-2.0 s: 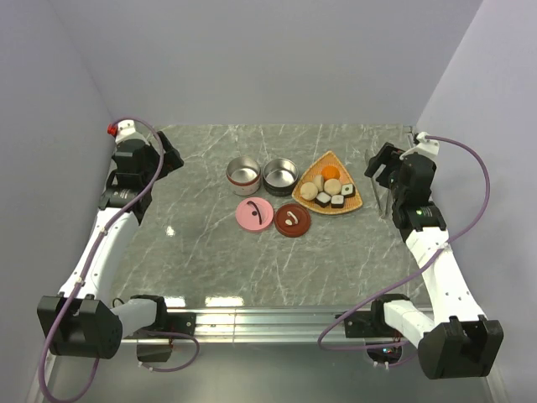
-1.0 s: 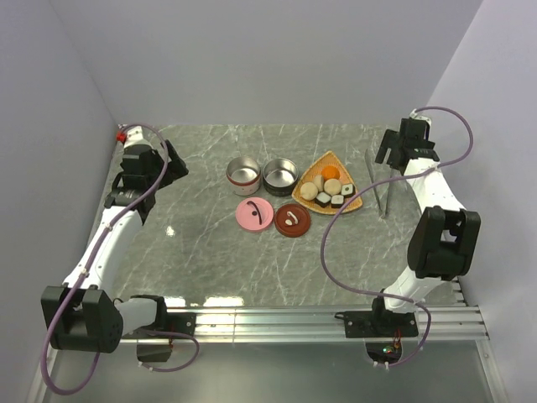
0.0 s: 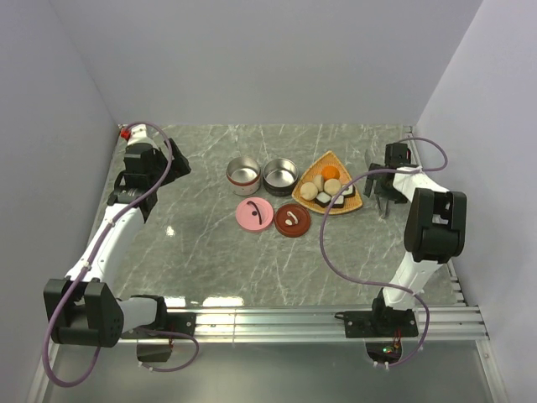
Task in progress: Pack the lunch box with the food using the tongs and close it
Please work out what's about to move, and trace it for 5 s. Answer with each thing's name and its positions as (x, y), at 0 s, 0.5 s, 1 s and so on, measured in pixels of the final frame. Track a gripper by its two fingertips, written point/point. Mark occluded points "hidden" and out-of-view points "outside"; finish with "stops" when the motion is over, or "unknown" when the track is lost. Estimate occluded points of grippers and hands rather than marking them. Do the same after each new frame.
metal tongs: (381, 179) (381, 179) (380, 177) (382, 168) (377, 167) (347, 173) (332, 184) (329, 193) (327, 197) (325, 201) (316, 192)
round beige bun: (309, 191) (309, 191) (309, 191) (309, 191) (309, 191) (309, 191) (309, 191) (309, 190) (308, 189) (308, 188) (299, 179)
robot's left gripper: (160, 172)/(187, 160) (162, 175)/(188, 164) (161, 174)/(188, 163) (160, 174)/(187, 164) (161, 176)/(189, 166) (162, 176)/(189, 166) (163, 179)/(190, 170) stops
robot's right gripper: (371, 196)/(394, 201) (373, 194)/(393, 199) (376, 195)/(388, 197) (381, 184)/(391, 186) (381, 178)/(391, 181) (362, 179)/(373, 180) (340, 208)/(351, 208) (338, 208)/(349, 208) (334, 213)/(345, 212) (334, 216)/(338, 216) (332, 196)/(335, 195)

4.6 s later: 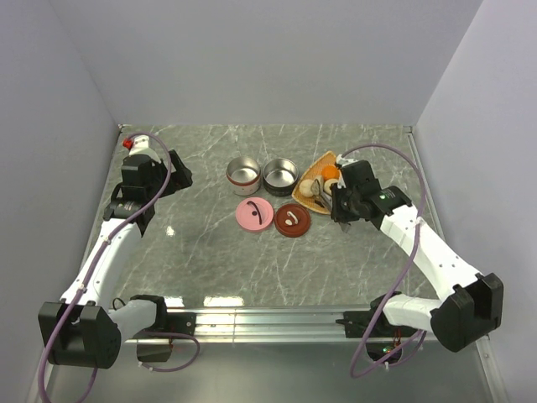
metal tongs: (325, 201) (313, 189) (296, 182) (270, 181) (266, 175) (269, 173) (294, 177) (322, 184) (325, 190) (325, 190) (324, 180)
round beige bun: (308, 188) (295, 176) (277, 169) (250, 170) (245, 171) (248, 176) stops
robot's right gripper: (333, 215)/(337, 215) (328, 190)/(332, 189) (309, 195)/(313, 194) (279, 191)/(282, 190) (275, 184)/(282, 182) (275, 183)/(284, 180) (313, 176)/(324, 174) (327, 199)/(338, 196) (327, 201)/(338, 198) (326, 204)/(334, 202) (326, 192)/(332, 191)

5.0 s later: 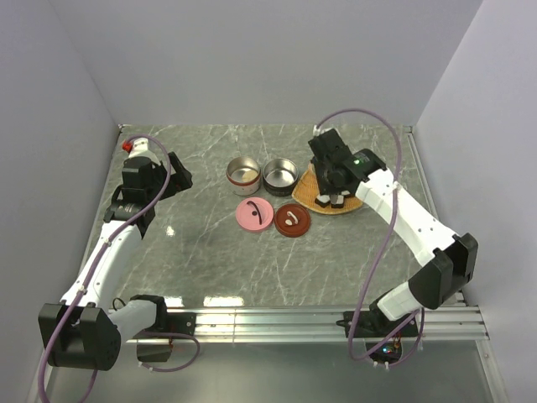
metal tongs: (324, 176) (290, 176) (261, 175) (258, 172) (273, 173) (313, 179) (335, 188) (338, 190) stops
small beige dumpling: (316, 169) (274, 169) (239, 169) (236, 170) (237, 175) stops
robot's right gripper: (325, 188)/(331, 187) (289, 177)/(295, 176) (267, 183)/(271, 181) (265, 182)/(272, 179) (267, 179)/(276, 176) (322, 191)/(333, 189) (341, 201)/(352, 199) (346, 203)/(358, 202) (343, 201)/(353, 200) (343, 208)/(353, 207) (344, 208)/(348, 207)

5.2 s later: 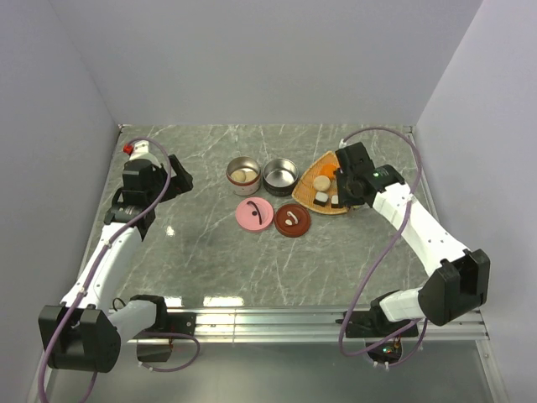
metal tongs: (341, 186) (341, 181) (336, 191) (334, 182) (332, 169) (288, 172) (269, 175) (268, 175) (269, 171) (276, 166) (325, 159)
round beige bun: (321, 183) (323, 184) (322, 183) (320, 170) (316, 154) (266, 161) (248, 166) (244, 165) (248, 166) stops
robot's right gripper: (344, 202)/(348, 201) (344, 193)/(349, 193) (339, 201)/(349, 200) (336, 202)/(342, 202) (337, 181)/(343, 181) (297, 179)/(302, 178) (275, 180)/(280, 179) (272, 184)/(282, 180) (273, 178)/(283, 174) (279, 174)/(290, 170) (325, 172)/(337, 170)

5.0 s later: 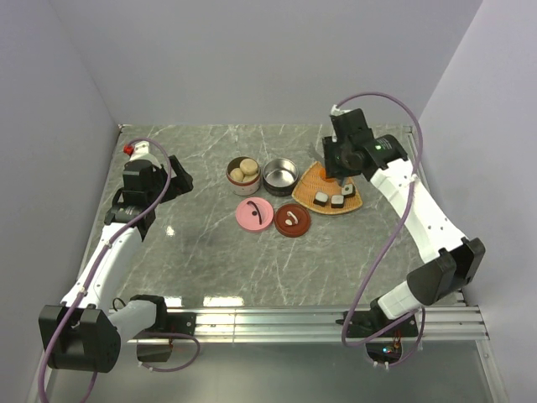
metal tongs: (330, 159) (336, 176) (335, 179) (335, 181) (334, 176) (307, 157) (270, 176) (263, 179) (262, 182) (263, 180) (265, 173)
small orange: (328, 174) (328, 174) (328, 174) (328, 173) (328, 168) (289, 141) (249, 167) (244, 170) stops
robot's right gripper: (328, 173)/(340, 171) (338, 188)/(349, 186) (336, 187)/(348, 186) (337, 192)/(345, 191) (338, 186)/(346, 185) (311, 167)/(319, 165) (276, 184)/(283, 182) (268, 187)/(274, 185) (269, 193)/(276, 189) (269, 192)/(280, 187) (269, 182)/(281, 177)

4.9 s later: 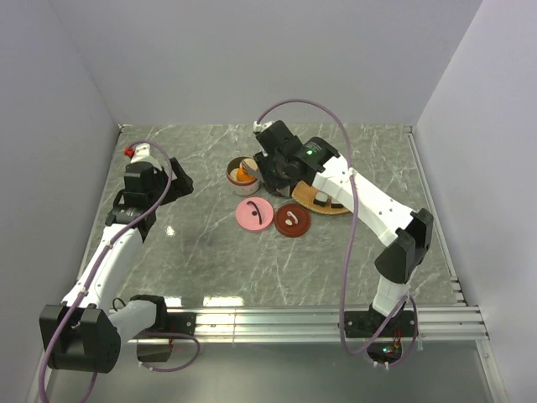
metal tongs: (263, 176) (281, 168) (322, 193) (329, 206) (327, 208) (322, 189) (308, 171) (297, 174) (292, 170) (315, 180) (338, 203)
black and white sushi roll: (321, 199) (321, 199) (321, 199) (321, 199) hidden (314, 177) (299, 163) (287, 168) (275, 178) stops
robot's right gripper: (269, 186)/(281, 181) (286, 178)/(298, 174) (329, 208)/(341, 206) (330, 217)/(342, 215) (326, 217)/(337, 216) (324, 199)/(333, 198) (309, 179)/(318, 178) (298, 183)/(306, 181) (294, 179)/(305, 176) (314, 188)/(326, 186) (340, 214)/(352, 212)

